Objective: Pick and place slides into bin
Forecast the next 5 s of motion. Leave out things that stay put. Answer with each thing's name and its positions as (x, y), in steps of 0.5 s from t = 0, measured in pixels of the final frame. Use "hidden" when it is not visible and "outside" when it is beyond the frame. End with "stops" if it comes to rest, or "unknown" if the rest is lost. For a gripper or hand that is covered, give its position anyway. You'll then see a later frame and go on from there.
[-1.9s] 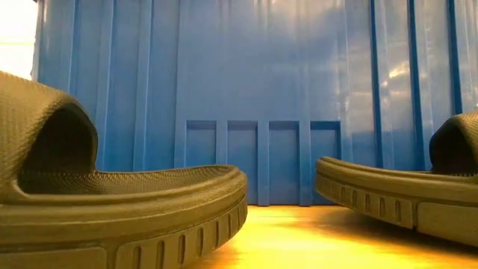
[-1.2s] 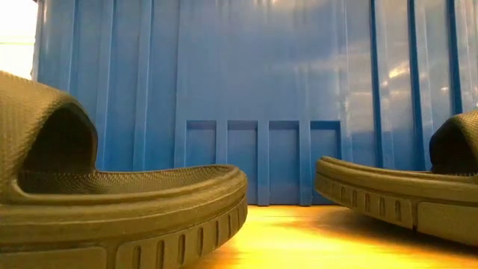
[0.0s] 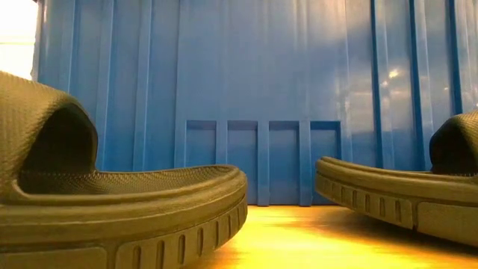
blue plastic bin: (261, 97) (261, 97) (261, 97) (261, 97) (261, 97) (261, 97) (261, 97) (261, 97) (261, 97) (256, 97) (249, 97)

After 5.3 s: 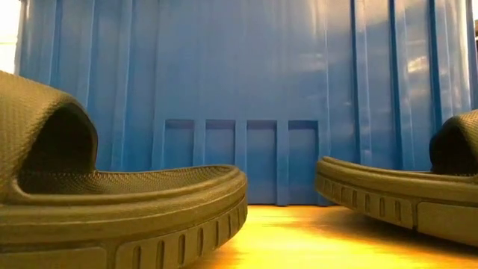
blue plastic bin: (244, 97) (244, 97) (243, 97) (234, 97) (218, 97) (214, 97) (211, 97) stops

